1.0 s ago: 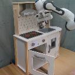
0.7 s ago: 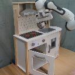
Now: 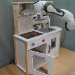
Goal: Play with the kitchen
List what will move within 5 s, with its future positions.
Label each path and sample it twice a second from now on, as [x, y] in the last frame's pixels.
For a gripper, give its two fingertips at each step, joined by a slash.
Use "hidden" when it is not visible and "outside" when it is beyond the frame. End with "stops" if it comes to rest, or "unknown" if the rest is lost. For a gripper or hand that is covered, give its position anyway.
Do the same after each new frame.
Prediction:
small steel pot: [37, 27] [35, 28] [35, 29] [34, 29] [35, 29] [37, 29] [38, 30] [40, 30] [41, 30] [43, 30] [44, 30]
gripper: [42, 27]/[42, 27] [40, 28]/[40, 28] [39, 29]/[39, 29] [38, 30]/[38, 30] [39, 30]/[39, 30] [41, 30]/[41, 30] [42, 30]/[42, 30] [43, 31]/[43, 31] [45, 31]/[45, 31] [46, 31]/[46, 31] [47, 31]/[47, 31]

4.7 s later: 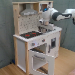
small steel pot: [43, 30] [44, 30] [45, 29] [47, 28] [48, 27] [50, 27] [51, 27] [50, 28] [48, 29] [46, 29] [44, 29]
gripper: [47, 31]/[47, 31] [48, 31]/[48, 31] [49, 30]/[49, 30] [50, 29]/[50, 29] [51, 28]/[51, 28] [53, 28]/[53, 28] [54, 29]/[54, 29] [53, 30]/[53, 30] [51, 30]/[51, 30] [49, 30]/[49, 30] [47, 30]/[47, 30]

